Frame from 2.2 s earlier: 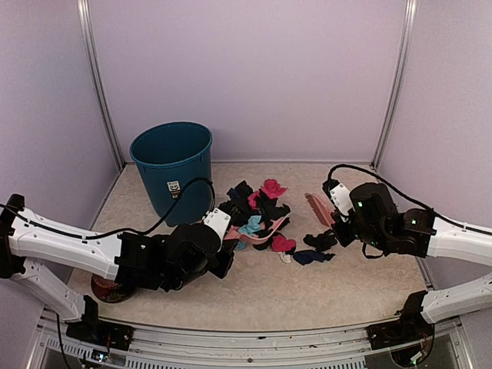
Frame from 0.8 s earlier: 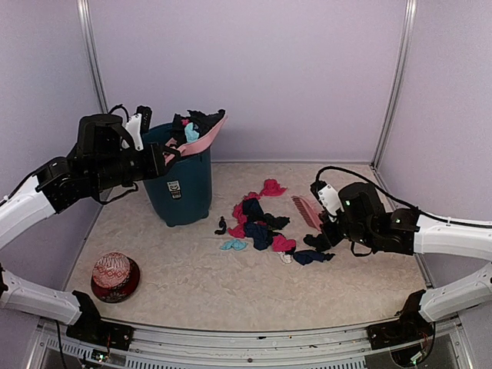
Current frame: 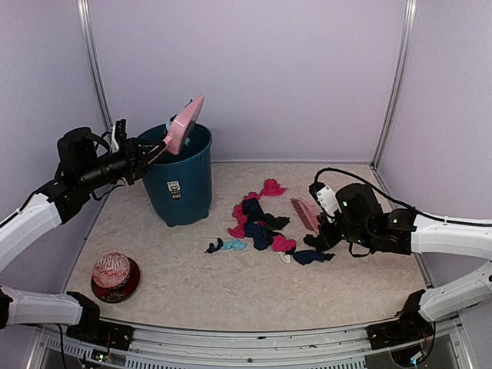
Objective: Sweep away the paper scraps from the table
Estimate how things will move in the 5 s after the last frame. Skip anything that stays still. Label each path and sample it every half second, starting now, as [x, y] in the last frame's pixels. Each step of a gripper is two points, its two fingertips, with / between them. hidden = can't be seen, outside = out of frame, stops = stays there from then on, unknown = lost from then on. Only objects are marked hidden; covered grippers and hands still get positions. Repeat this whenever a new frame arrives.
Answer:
pink dustpan: [180, 128] [172, 112] [167, 103] [171, 100] [179, 108] [201, 133] [224, 159] [232, 174] [226, 184] [224, 200] [214, 193]
pink hand brush: [309, 215] [308, 208] [287, 206] [241, 217] [207, 235] [237, 230] [276, 220] [295, 172] [287, 154] [273, 167] [265, 192]
light blue scrap: [234, 244] [234, 244] [234, 244] [234, 244] [234, 244] [253, 240] [276, 236] stops
pink scrap: [283, 244] [283, 244] [283, 244] [283, 244] [283, 244] [293, 241] [304, 238] stops
pink scrap: [272, 188] [272, 188] [272, 188] [272, 188] [272, 188] [272, 188] [272, 188] [272, 188] [273, 188] [274, 188] [268, 209]
pink scrap: [238, 230] [238, 230] [238, 230] [238, 230] hidden hidden hidden [267, 221] stops
clump of navy and black scraps: [265, 231] [265, 231] [265, 231] [265, 231] [265, 231] [277, 230] [292, 228] [293, 224] stops
small dark scrap: [214, 246] [214, 246] [214, 246] [214, 246] [216, 245] hidden hidden [258, 237] stops
robot's left gripper: [162, 151]/[164, 145] [159, 139]/[156, 132] [154, 130]/[150, 124] [157, 132]/[154, 125] [157, 138]/[158, 133] [165, 162]/[168, 159] [193, 178]/[199, 178] [204, 192]/[211, 193] [201, 206]/[208, 208] [195, 218]/[203, 221] [184, 212]/[191, 214]
robot's right gripper: [320, 217]/[320, 217] [321, 210]/[322, 209] [308, 205]/[309, 205] [261, 221]/[261, 221] [221, 230]/[222, 231] [244, 226]/[245, 226] [290, 217]/[291, 218] [313, 174]/[314, 174] [293, 156]/[294, 155] [275, 166]/[276, 166] [262, 194]/[263, 193]

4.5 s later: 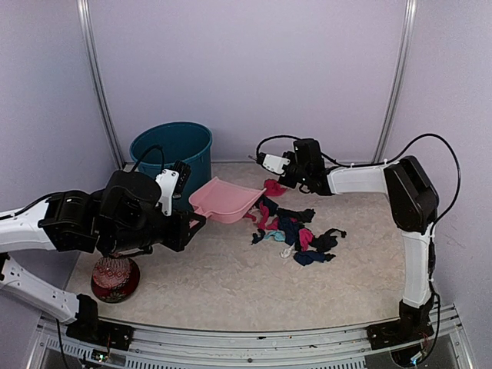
pink dustpan: [224, 201] [214, 193] [215, 208] [219, 237] [223, 266] [227, 273] [231, 271] [236, 266] [239, 265] [240, 263] [242, 257]
pink hand brush: [273, 167] [265, 192] [267, 200] [280, 195] [292, 190] [291, 199] [283, 213] [266, 228] [254, 241] [268, 227] [290, 211]
large navy scrap: [312, 257] [312, 257] [314, 259] [317, 262] [320, 265] stops
white scrap: [287, 252] [287, 252] [288, 253] [291, 255] [293, 257] [294, 258] [294, 258] [294, 260] [296, 262] stops
light blue scrap: [274, 235] [274, 235] [276, 238] [279, 242] [281, 246] [282, 247] [282, 248] [274, 257] [262, 271] [265, 271] [266, 266]
pink scrap: [305, 238] [305, 238] [307, 240] [310, 242] [313, 244] [314, 244] [313, 245] [311, 245] hidden [307, 249] [307, 248]
pink scrap: [274, 188] [268, 209] [270, 218] [270, 216] [271, 214] [271, 214] [268, 217] [250, 228] [234, 241] [240, 238] [241, 232]
clump of pink and navy scraps: [255, 207] [252, 211] [253, 221] [255, 227] [257, 234] [258, 235] [256, 236] [245, 246] [235, 260] [239, 257] [242, 251]
pink scrap: [267, 221] [267, 223] [269, 227] [273, 230] [276, 232] [277, 233] [275, 234] [259, 247] [246, 264] [255, 259] [264, 251]
clump of navy and black scraps: [293, 224] [293, 224] [294, 227] [295, 229] [296, 231] [296, 232] [294, 233] [280, 244] [262, 256] [273, 250] [284, 245]
small dark scrap: [258, 237] [258, 237] [259, 240] [261, 246] [262, 252] [263, 253] [262, 254] [254, 262] [241, 273] [253, 263] [257, 259]
robot's left gripper: [195, 218]/[203, 221] [184, 212]/[191, 214] [186, 214]/[193, 216] [196, 229]/[204, 233] [197, 274]/[204, 279] [204, 286]/[211, 292] [207, 281]/[213, 286] [211, 277]/[217, 281] [214, 277]/[220, 281] [217, 276]/[223, 280] [220, 275]/[226, 279]
robot's right gripper: [275, 166]/[276, 166] [262, 194]/[263, 193] [274, 220]/[274, 219] [301, 185]/[302, 184] [306, 192]/[306, 191] [301, 200]/[302, 200] [291, 215]/[291, 214] [272, 230]/[272, 229] [262, 246]/[262, 245] [278, 234]/[278, 233] [305, 214]/[306, 213]

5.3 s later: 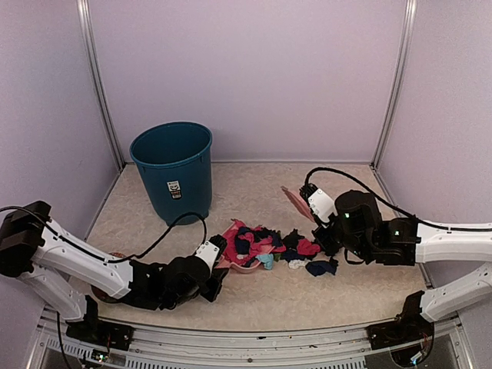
pink dustpan: [243, 251] [247, 224] [228, 178] [201, 144] [178, 130] [174, 132] [166, 120] [166, 110] [195, 141] [224, 172] [246, 207]
pink hand brush: [301, 206] [309, 205] [308, 203] [305, 203] [302, 204] [301, 204] [299, 206] [285, 215] [286, 223] [286, 232] [295, 232]
light blue scrap: [265, 261] [271, 244] [267, 264] [265, 274] [265, 274] [265, 274] [265, 274] [265, 274] hidden hidden hidden
pink scrap: [237, 229] [247, 202] [248, 160] [227, 123] [200, 101] hidden hidden hidden hidden hidden hidden
clump of pink and navy scraps: [241, 245] [245, 219] [225, 171] [196, 135] [171, 122] [161, 134] hidden hidden hidden hidden hidden
pink scrap: [265, 247] [264, 259] [264, 258] [264, 257] [264, 257] [264, 257] [264, 257] [264, 257] hidden hidden hidden
clump of navy and black scraps: [286, 244] [289, 245] [289, 245] [289, 245] [289, 245] [289, 245] [289, 245] [289, 245] [293, 243] [297, 242] [300, 240]
small dark scrap: [251, 261] [252, 249] [252, 247] [251, 246] [251, 246] [251, 246] [251, 246] [252, 246] [257, 240] [263, 234] [268, 229]
robot's left gripper: [219, 266]/[226, 270] [220, 242]/[227, 247] [207, 196]/[215, 199] [177, 164]/[185, 164] [157, 148]/[161, 144] [162, 158]/[161, 152] [153, 143]/[149, 136] [153, 136]/[149, 130] [177, 145]/[178, 141] [199, 188]/[204, 189] [215, 228]/[221, 232]
robot's right gripper: [314, 212]/[315, 211] [322, 211]/[323, 210] [322, 208]/[323, 208] [317, 210]/[317, 209] [314, 211]/[315, 210] [313, 211]/[314, 210] [311, 211]/[312, 211] [298, 217]/[299, 216] [271, 237]/[271, 237] [278, 250]/[278, 250] [309, 228]/[310, 228]

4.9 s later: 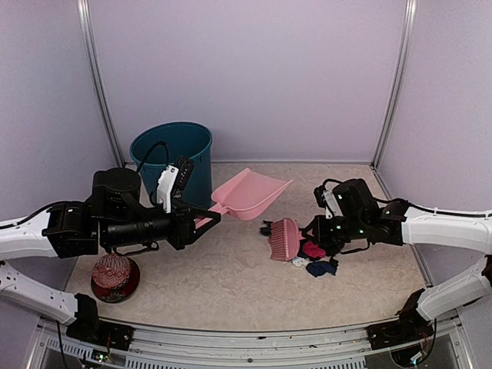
pink dustpan: [246, 196] [245, 244] [245, 277] [251, 276] [261, 268] [265, 267] [262, 265] [257, 261] [252, 254] [249, 237] [248, 203]
pink hand brush: [287, 238] [322, 212] [349, 208] [347, 232] [318, 242] [288, 245] [273, 248] [271, 244] [293, 227] [312, 221] [317, 224]
light blue scrap: hidden hidden [290, 255] [290, 255] [279, 256] [256, 261] [246, 264] [242, 261] [236, 254] [232, 240] [229, 207]
pink scrap: [314, 249] [314, 249] [314, 249] [313, 249] [303, 251] [282, 258] [269, 268] [262, 267] [258, 258] [255, 243] [256, 208]
clump of navy and black scraps: [300, 241] [300, 237] [301, 234] [301, 234] [290, 238] [267, 245] [255, 248] [250, 247] [245, 239] [241, 224] [239, 190]
black scrap: [333, 244] [333, 243] [334, 243] [331, 243] [314, 245] hidden [263, 258] [262, 252] [263, 242] [261, 226] [263, 190]
small dark scrap: [268, 229] [269, 230] [270, 230] [270, 230] [266, 229] [258, 228] [246, 232] [239, 234] [232, 230] [224, 217] [234, 234]
robot's left gripper: [212, 214]/[218, 217] [212, 259]/[218, 264] [217, 286]/[223, 292] [223, 282]/[229, 288] [235, 273]/[241, 278] [239, 272]/[244, 277] [237, 273]/[243, 277] [234, 271]/[240, 275] [228, 268]/[235, 272] [225, 255]/[231, 259] [223, 225]/[231, 229]
robot's right gripper: [304, 233]/[305, 233] [330, 202]/[331, 202] [358, 200]/[360, 200] [349, 223]/[350, 222] [315, 231]/[316, 231] [287, 240]/[288, 239] [275, 251]/[276, 250] [278, 249]/[279, 248] [298, 223]/[299, 222] [322, 225]/[323, 224] [327, 225]/[328, 225]

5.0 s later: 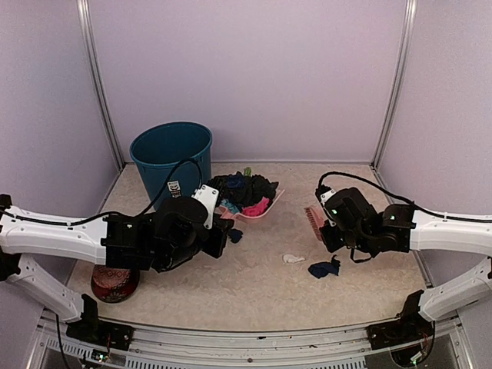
pink dustpan: [248, 202] [220, 150] [197, 133] [183, 126] [180, 118] [172, 110] [170, 101] [160, 85] [146, 80] [132, 85] [128, 88]
pink hand brush: [317, 224] [313, 221] [312, 223] [311, 224] [310, 225] [307, 226] [289, 220] [236, 219] [191, 217] [166, 207] [162, 187]
light blue scrap: [229, 206] [202, 154] hidden hidden hidden hidden hidden hidden hidden hidden hidden
pink scrap: [256, 207] [226, 146] [197, 123] [175, 119] [158, 127] hidden [145, 164] [144, 164] [144, 164] [144, 164] hidden
pink scrap: hidden [186, 135] [169, 134] hidden hidden hidden hidden hidden hidden hidden hidden
clump of navy and black scraps: [239, 188] [211, 134] [185, 122] [169, 122] hidden hidden hidden hidden hidden hidden hidden
black scrap: [263, 188] [233, 130] [203, 113] [192, 119] [198, 116] hidden hidden hidden hidden hidden hidden
robot's left gripper: [223, 219]/[231, 223] [196, 165]/[204, 166] [172, 149]/[179, 147] [164, 149]/[166, 144] [166, 143]/[165, 137] [159, 136]/[155, 130] [160, 130]/[156, 124] [141, 110]/[137, 103] [130, 113]/[129, 107] [111, 120]/[112, 115] [106, 120]/[108, 115]
robot's right gripper: [327, 225]/[328, 225] [324, 222]/[325, 221] [321, 223]/[322, 223] [320, 224]/[321, 224] [320, 225]/[321, 225] [317, 225]/[318, 225] [307, 221]/[308, 221] [267, 216]/[268, 215] [209, 220]/[210, 219] [183, 213]/[184, 212] [175, 190]/[176, 189]

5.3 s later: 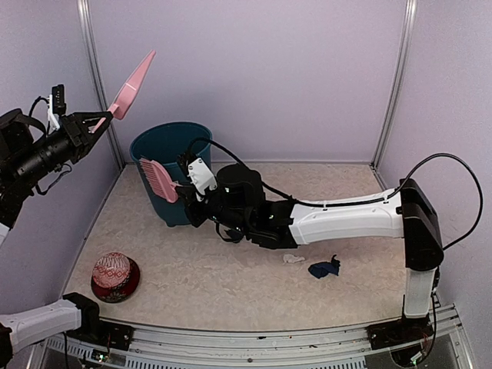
pink dustpan: [130, 90] [135, 95] [146, 110] [157, 126] [190, 149] [229, 175] [254, 208] [257, 253] [259, 283] [272, 286] [279, 278]
pink hand brush: [161, 181] [195, 160] [211, 189] [221, 223] [254, 231] [301, 230] [347, 216] [369, 243] [362, 254] [331, 253] [305, 253]
large navy scrap: [324, 268] [324, 268] [324, 268] [324, 268] [324, 268] [324, 268] [324, 268] [324, 268] [324, 268] [320, 270] [308, 275]
small dark scrap: [234, 235] [234, 235] [235, 236] [236, 237] hidden hidden [310, 244] [310, 244] [310, 244] [304, 245] [285, 251]
robot's left gripper: [108, 120]/[110, 115] [112, 125]/[115, 121] [113, 132]/[117, 128] [128, 146]/[133, 144] [162, 167]/[169, 167] [199, 188]/[206, 191] [220, 223]/[227, 228] [223, 267]/[228, 273] [228, 291]/[233, 297] [246, 290]/[251, 296] [250, 282]/[255, 287]
robot's right gripper: [178, 189]/[178, 189] [216, 173]/[217, 173] [247, 201]/[248, 201] [236, 223]/[236, 223] [259, 229]/[260, 230] [313, 233]/[314, 233] [361, 207]/[362, 208] [374, 235]/[375, 234] [362, 243]/[363, 243] [330, 244]/[331, 244] [301, 250]/[302, 250]

